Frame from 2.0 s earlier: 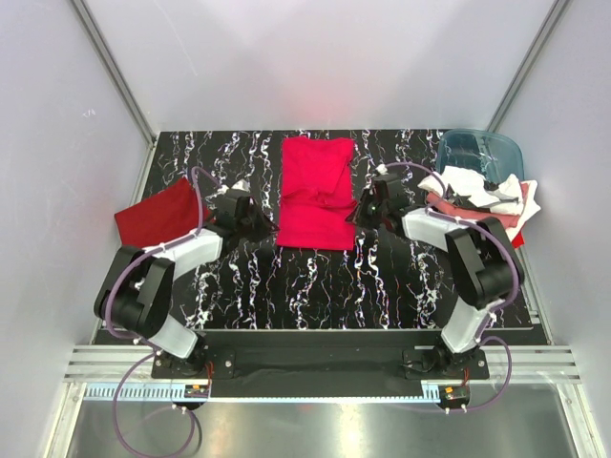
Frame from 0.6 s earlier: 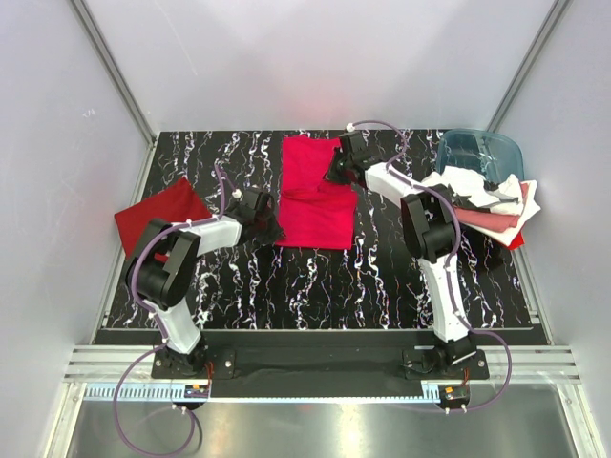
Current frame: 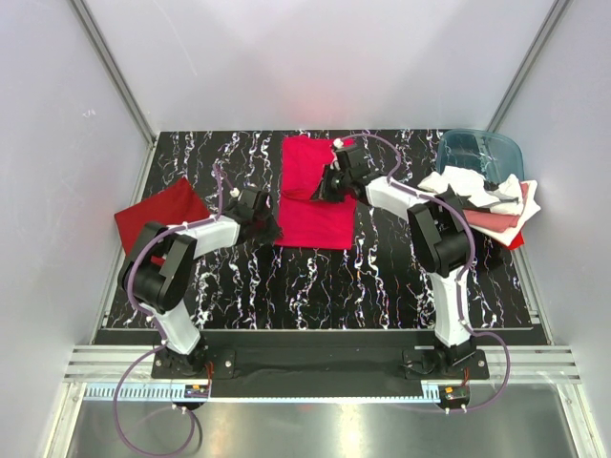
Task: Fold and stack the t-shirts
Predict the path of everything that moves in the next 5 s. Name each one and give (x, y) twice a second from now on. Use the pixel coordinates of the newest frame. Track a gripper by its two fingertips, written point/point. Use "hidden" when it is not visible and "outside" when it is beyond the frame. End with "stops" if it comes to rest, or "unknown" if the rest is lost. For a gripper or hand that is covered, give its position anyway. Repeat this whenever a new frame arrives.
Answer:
robot's left gripper: (283, 235)/(283, 235) (283, 235)/(283, 235) (281, 235)/(281, 235) (262, 225)/(279, 217) (262, 240)/(281, 233) (267, 249)/(281, 244) (271, 245)/(281, 240) (280, 239)/(280, 239) (278, 237)/(278, 237) (278, 228)/(278, 228) (281, 234)/(281, 234)
robot's right gripper: (314, 199)/(314, 199) (309, 204)/(309, 204) (308, 171)/(316, 172) (334, 224)/(356, 226) (344, 239)/(360, 241) (345, 241)/(356, 244) (344, 242)/(347, 244) (344, 243)/(345, 243) (350, 234)/(350, 234) (357, 222)/(358, 222) (361, 221)/(361, 221)

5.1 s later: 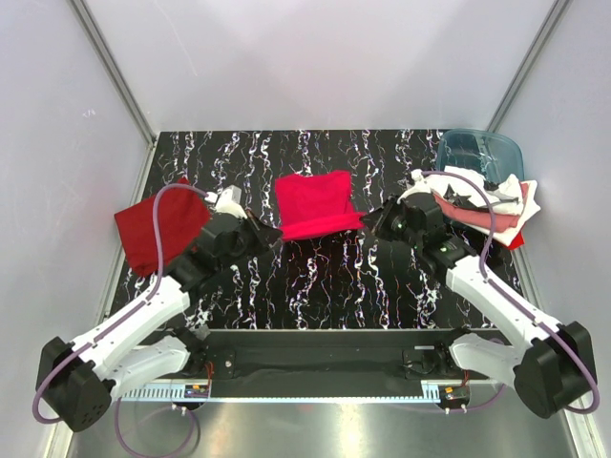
bright pink t-shirt: (316, 205) (321, 214) (321, 217) (319, 218) (318, 217) (321, 219) (323, 229) (327, 238) stops
robot's left gripper: (279, 233)/(279, 233) (280, 233)/(280, 233) (278, 235)/(278, 235) (271, 225)/(271, 225) (270, 211)/(270, 211) (276, 234)/(276, 234) (289, 278)/(289, 278) (296, 292)/(296, 292) (300, 293)/(300, 293) (287, 272)/(287, 272) (279, 247)/(279, 247)
robot's right gripper: (363, 219)/(364, 219) (367, 216)/(367, 216) (366, 218)/(366, 218) (356, 206)/(356, 207) (355, 194)/(355, 194) (361, 209)/(361, 209) (371, 243)/(371, 243) (376, 250)/(377, 250) (381, 250)/(381, 250) (374, 236)/(374, 236) (365, 216)/(365, 216)

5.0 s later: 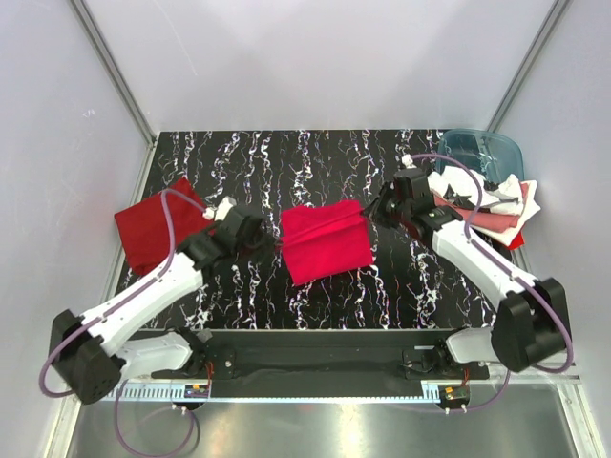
bright pink t-shirt: (326, 240) (315, 225) (315, 223) (312, 233) (310, 237) (310, 237) (310, 237) (310, 237) (316, 242) (318, 246) (323, 238)
robot's left gripper: (279, 245)/(279, 245) (262, 209)/(274, 194) (260, 220)/(283, 204) (263, 235)/(286, 220) (269, 219)/(288, 208) (267, 207)/(283, 199) (279, 206)/(279, 206) (282, 200)/(282, 200) (293, 199)/(293, 199) (305, 207)/(305, 207) (295, 210)/(299, 208)
robot's right gripper: (364, 214)/(365, 214) (339, 171)/(352, 175) (343, 190)/(361, 194) (337, 247)/(352, 249) (331, 213)/(350, 214) (339, 213)/(356, 212) (342, 211)/(342, 211) (343, 208)/(343, 208) (363, 230)/(363, 230) (366, 244)/(366, 244) (356, 208)/(360, 210)

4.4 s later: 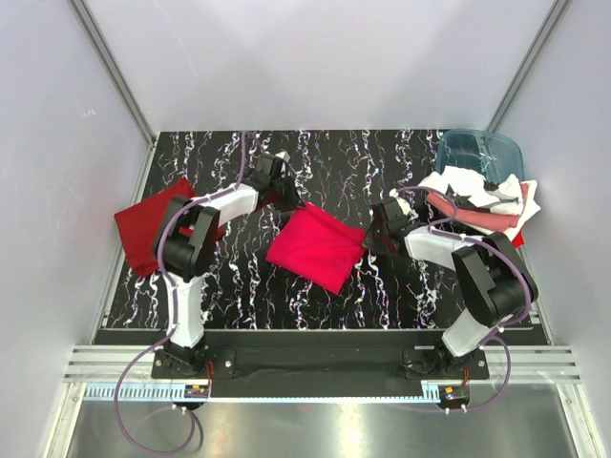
bright pink t-shirt: (317, 247) (322, 239) (326, 234) (326, 234) (328, 237) stops
robot's left gripper: (304, 205)/(304, 205) (299, 209)/(299, 209) (278, 207)/(294, 201) (305, 205)/(316, 203) (310, 218)/(319, 215) (306, 217)/(320, 213) (304, 229)/(314, 227) (287, 256)/(293, 254) (270, 231)/(293, 223) (244, 215)/(276, 209) (209, 232)/(232, 224)
robot's right gripper: (366, 245)/(366, 245) (358, 211)/(359, 211) (359, 211)/(375, 217) (361, 236)/(366, 238) (371, 253)/(371, 253) (373, 251)/(391, 259) (362, 240)/(362, 240) (377, 248)/(377, 248) (362, 221)/(382, 227) (348, 232)/(370, 238) (349, 232)/(371, 237)

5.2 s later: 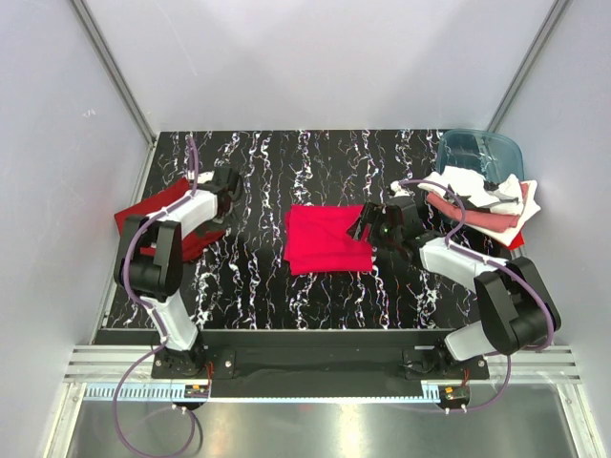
bright pink t-shirt: (328, 239) (328, 239) (328, 239) (328, 239) (328, 239) (328, 239) (330, 239) (337, 239) (340, 239) (343, 238) (346, 237)
dark red folded t-shirt: (166, 227) (171, 225) (217, 222) (232, 216) (233, 217) (235, 217) (239, 218) (251, 219) stops
robot's left gripper: (203, 236)/(225, 228) (218, 232)/(218, 232) (266, 209)/(266, 209) (257, 188)/(284, 176) (250, 210)/(277, 213) (255, 221)/(271, 224) (279, 226)/(279, 226) (283, 220)/(306, 218) (293, 223)/(315, 221) (312, 218)/(331, 217) (317, 216)/(335, 215)
robot's right gripper: (349, 233)/(371, 238) (350, 233)/(372, 238) (353, 231)/(376, 236) (354, 230)/(377, 236) (357, 231)/(380, 236) (359, 230)/(382, 237) (366, 234)/(389, 242) (364, 235)/(385, 242) (384, 239)/(385, 240) (382, 233)/(400, 243) (382, 225)/(397, 233)

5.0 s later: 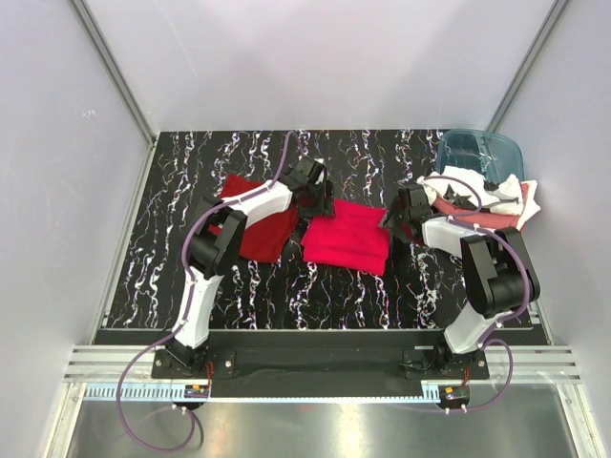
bright pink t-shirt: (347, 237) (345, 242) (344, 245) (344, 245) (344, 245) (344, 245) (343, 245) (343, 244) (329, 243) (289, 233) (248, 224)
robot's left gripper: (317, 216)/(335, 215) (320, 219)/(328, 218) (306, 230)/(328, 228) (302, 228)/(327, 225) (303, 222)/(324, 219) (310, 220)/(323, 218) (322, 222)/(322, 222) (317, 220)/(317, 220) (305, 224)/(305, 224) (255, 210)/(255, 210) (213, 193)/(214, 193)
robot's right gripper: (382, 224)/(397, 232) (387, 229)/(391, 231) (385, 230)/(402, 239) (377, 229)/(397, 237) (374, 220)/(392, 227) (371, 224)/(384, 228) (371, 227)/(373, 227) (373, 220)/(375, 221) (359, 221)/(361, 221) (325, 217)/(327, 217) (274, 213)/(276, 213)

